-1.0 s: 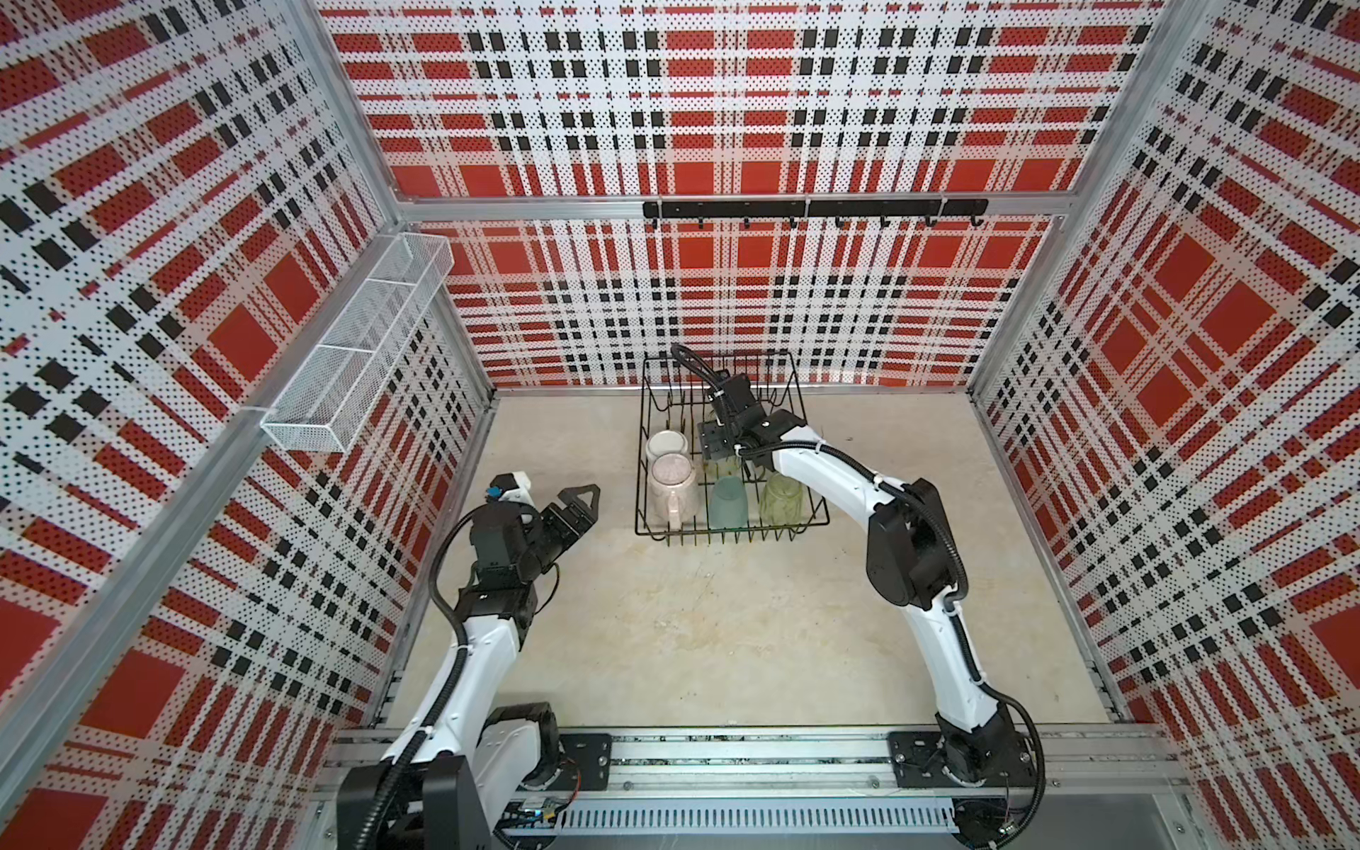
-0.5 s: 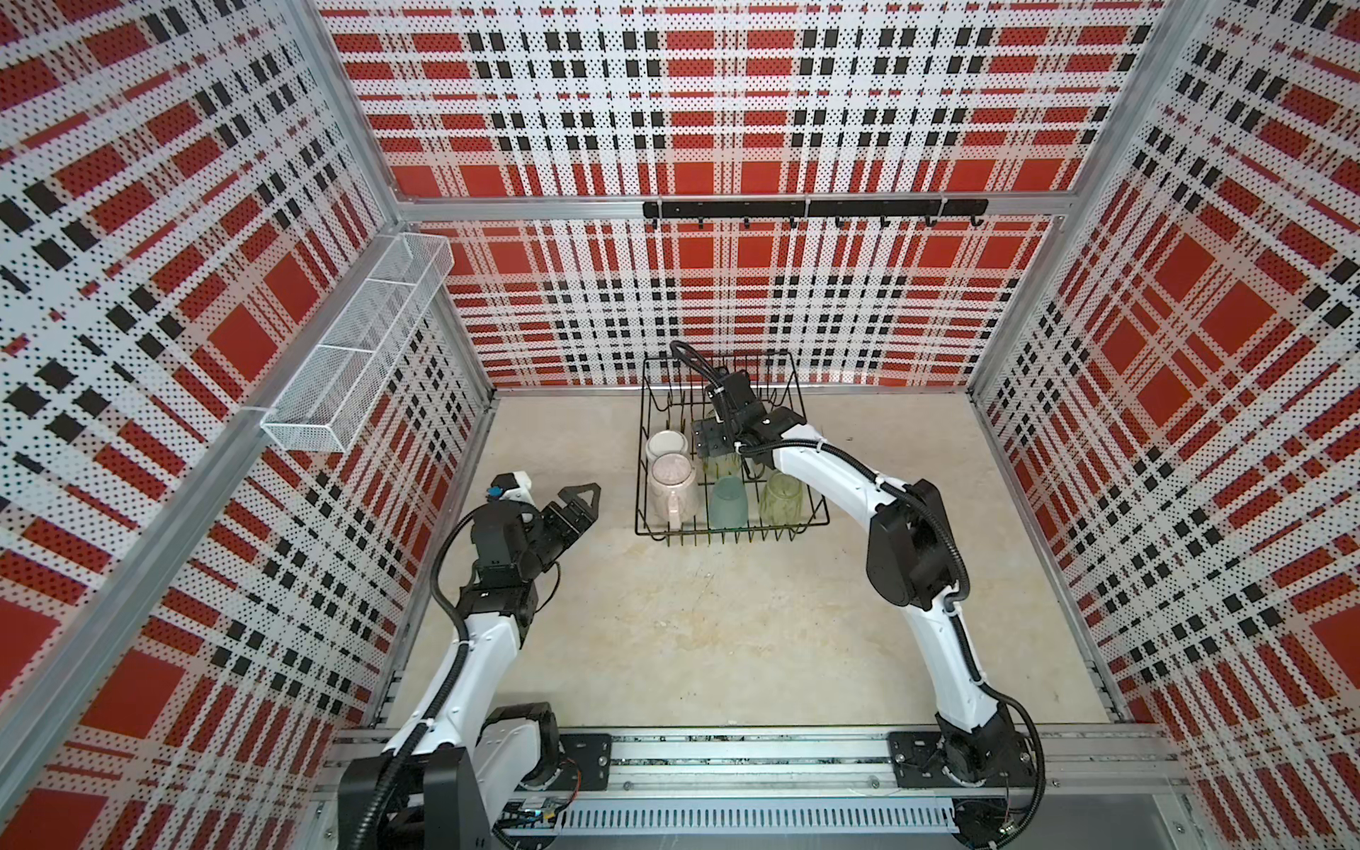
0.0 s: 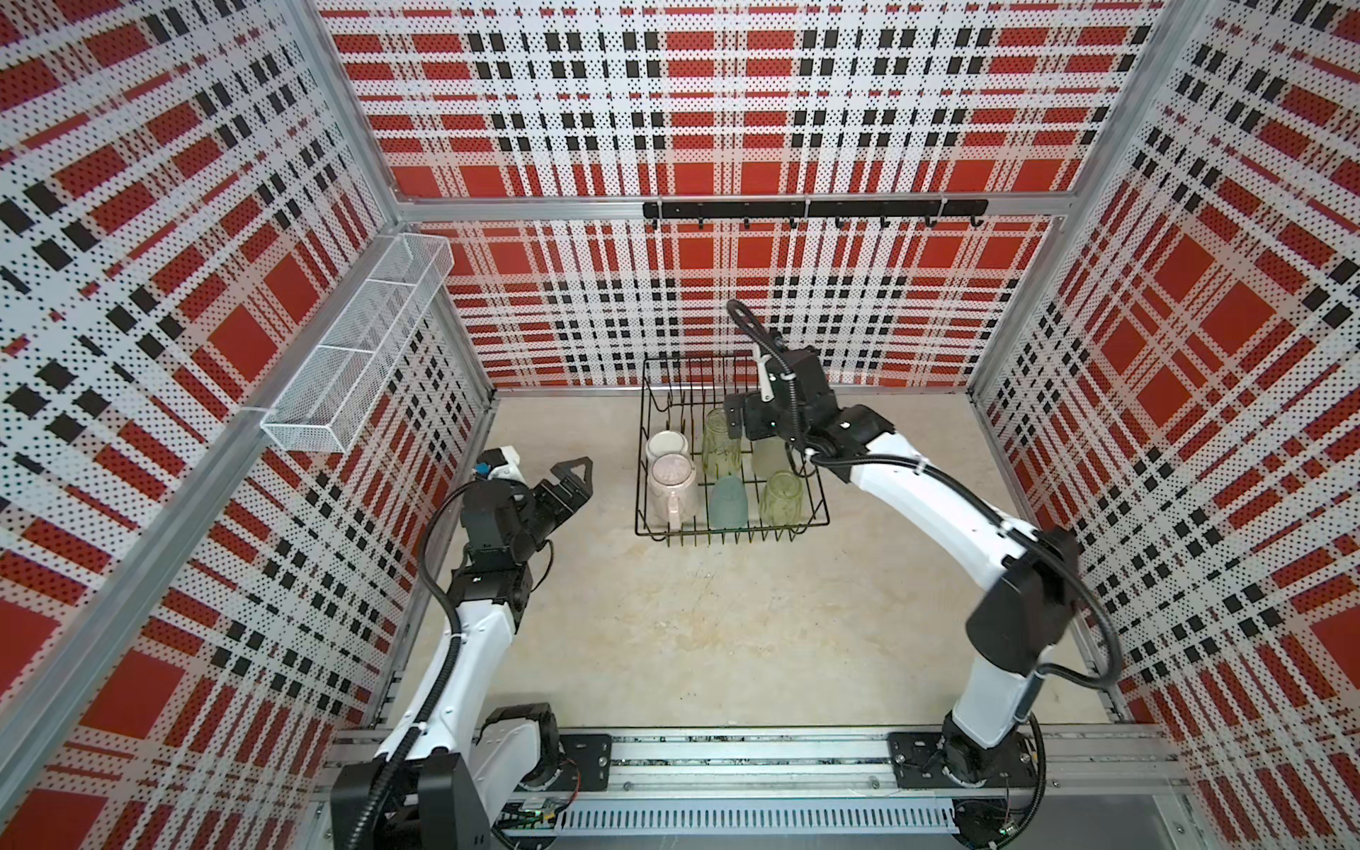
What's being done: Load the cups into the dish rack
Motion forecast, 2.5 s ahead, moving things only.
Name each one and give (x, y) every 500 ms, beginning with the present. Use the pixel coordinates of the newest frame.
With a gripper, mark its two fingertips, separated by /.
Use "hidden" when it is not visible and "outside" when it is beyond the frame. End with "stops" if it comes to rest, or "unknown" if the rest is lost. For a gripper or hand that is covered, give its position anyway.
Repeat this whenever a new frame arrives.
robot's left gripper: (557, 488)/(588, 461) (535, 476)/(589, 460) (516, 498)/(571, 482) (522, 504)/(575, 492) (517, 512)/(571, 501) (519, 501)/(573, 489)
robot's right gripper: (728, 403)/(782, 393) (878, 451)/(933, 455) (891, 498)/(946, 503) (901, 497)/(955, 504) stops

